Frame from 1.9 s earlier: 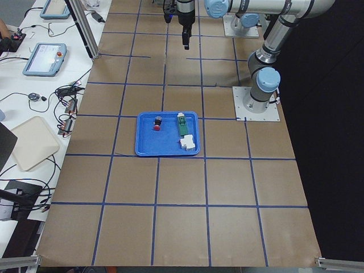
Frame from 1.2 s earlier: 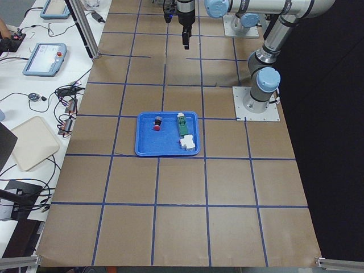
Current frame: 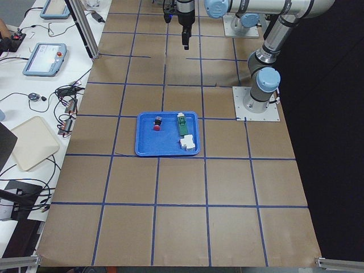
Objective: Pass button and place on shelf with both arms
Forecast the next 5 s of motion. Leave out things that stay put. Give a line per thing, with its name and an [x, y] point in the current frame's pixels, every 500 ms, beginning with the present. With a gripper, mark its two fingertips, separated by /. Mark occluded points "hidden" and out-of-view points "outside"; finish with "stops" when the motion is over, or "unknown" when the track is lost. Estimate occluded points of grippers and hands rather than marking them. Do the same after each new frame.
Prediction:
robot's left gripper: [187, 50]/[189, 39] [187, 50]/[189, 39] [185, 61]/[185, 49] [178, 86]/[170, 74] [170, 108]/[155, 98] [163, 117]/[146, 112] [162, 120]/[145, 118] [164, 126]/[147, 126] stops

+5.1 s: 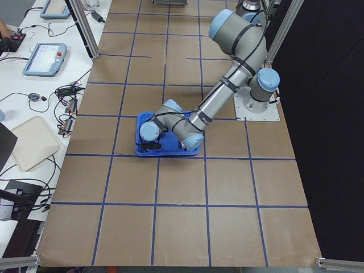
robot's left gripper: [164, 128]/[149, 127] [163, 127]/[151, 126] [162, 125]/[155, 125] [159, 115]/[153, 115] [154, 77]/[148, 77] [160, 42]/[153, 42] [164, 24]/[158, 25] [167, 19]/[161, 20] [171, 13]/[165, 14] [171, 10]/[165, 11] [172, 8]/[165, 9]
robot's right gripper: outside outside outside outside outside outside outside outside outside [177, 1]/[163, 1] [179, 3]/[165, 4]

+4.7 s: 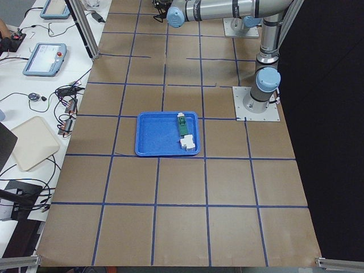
robot's left gripper: [171, 9]/[165, 10] [172, 8]/[165, 9] [172, 7]/[165, 9] [172, 7]/[166, 8] [172, 5]/[165, 6] [174, 3]/[163, 6] [169, 8]/[154, 10] [162, 38]/[147, 35] [167, 52]/[153, 45] [169, 49]/[162, 37] [176, 54]/[173, 43]
robot's right gripper: [177, 2]/[163, 3] [179, 3]/[165, 4] [176, 4]/[167, 5] [173, 4]/[167, 4] [173, 3]/[166, 4] [172, 3]/[166, 3] outside outside outside outside outside

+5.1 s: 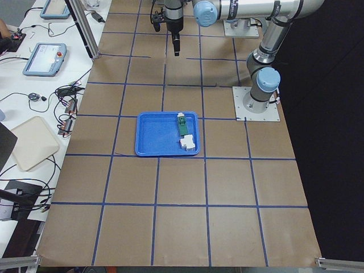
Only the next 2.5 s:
robot's left gripper: [177, 56]/[176, 45] [183, 56]/[184, 44] [184, 53]/[186, 41] stops

